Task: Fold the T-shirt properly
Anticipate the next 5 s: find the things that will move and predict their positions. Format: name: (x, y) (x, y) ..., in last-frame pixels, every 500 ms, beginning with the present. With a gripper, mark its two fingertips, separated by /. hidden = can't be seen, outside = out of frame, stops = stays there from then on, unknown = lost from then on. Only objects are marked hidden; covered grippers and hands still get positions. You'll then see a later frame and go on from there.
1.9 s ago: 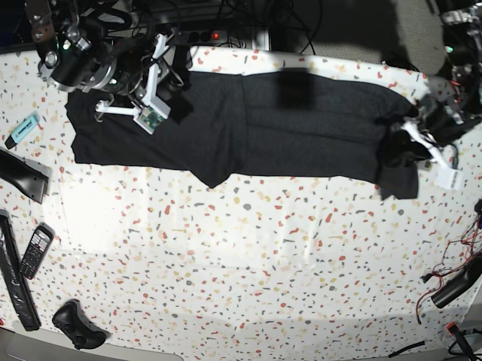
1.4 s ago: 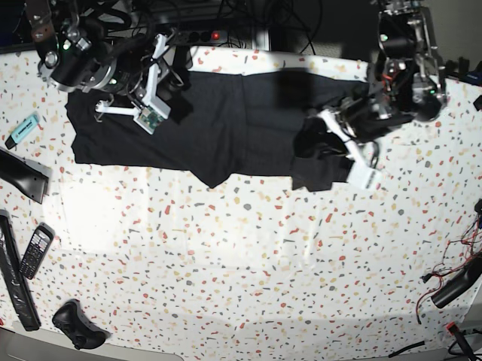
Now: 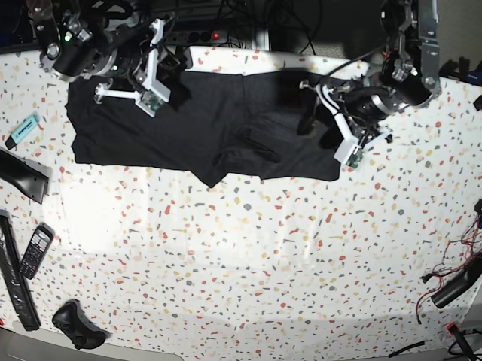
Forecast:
black T-shirt with colorful line print: (210, 124) (210, 124) (210, 124) (209, 125) (203, 132) (197, 144) (197, 144) (197, 144) (197, 144) (197, 144) (232, 146)
robot's left gripper: (317, 154)/(298, 143) (287, 136)/(269, 124) (229, 93)/(216, 75) (265, 146)/(249, 130) (248, 168)/(232, 155) (218, 218)/(201, 203) (249, 197)/(233, 182) (201, 188)/(187, 172) (191, 227)/(176, 210) (270, 190)/(257, 175) (327, 175)/(314, 160)
robot's right gripper: (178, 76)/(171, 87) (178, 76)/(171, 86) (178, 76)/(171, 87) (180, 78)/(172, 88) (180, 79)/(173, 89) (180, 78)/(173, 89) (180, 78)/(172, 88) (176, 76)/(169, 86) (178, 77)/(171, 88) (178, 77)/(171, 88) (174, 87)/(165, 97)

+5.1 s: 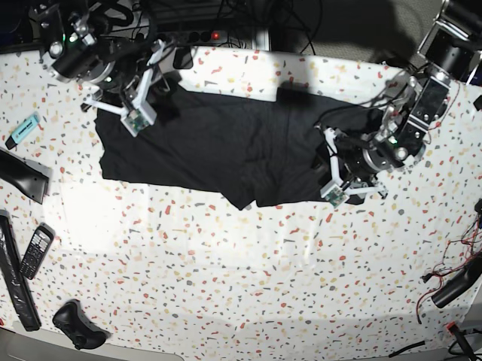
black T-shirt with colorful line print: (240, 146) (262, 136) (264, 135) (264, 135) (265, 135) (261, 136) (247, 139) (280, 138) (289, 137) (293, 136) (293, 136)
robot's left gripper: (331, 174)/(318, 159) (353, 168)/(338, 154) (361, 213)/(343, 202) (419, 207)/(401, 202) (417, 186)/(399, 181) (419, 168)/(400, 162) (417, 158)/(399, 152) (416, 154)/(398, 149) (415, 146)/(397, 140) (415, 146)/(397, 140) (359, 127)/(344, 121)
robot's right gripper: (170, 101)/(160, 110) (122, 144)/(111, 149) (108, 156)/(97, 158) (114, 157)/(104, 157) (149, 151)/(140, 152) (134, 157)/(133, 157) (128, 186)/(126, 187) (249, 171)/(248, 172) (327, 165)/(325, 166) (374, 148)/(362, 161) (264, 207)/(264, 207)

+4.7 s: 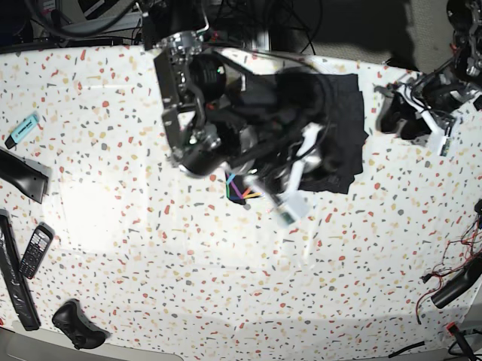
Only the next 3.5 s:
black T-shirt with colorful line print: (293, 136) (293, 136) (290, 141) (282, 153) (280, 161) stops
robot's left gripper: (398, 146)/(381, 140) (353, 103)/(338, 97) (351, 116)/(336, 112) (343, 175)/(330, 174) (341, 202)/(327, 199) (403, 149)/(390, 145) (410, 35)/(398, 32) outside
robot's right gripper: (341, 178)/(329, 189) (250, 204)/(249, 204) (241, 182)/(241, 182) (240, 141)/(239, 141) (239, 141)/(239, 141) (158, 119)/(158, 119) (131, 15)/(130, 15) (114, 0)/(114, 0)

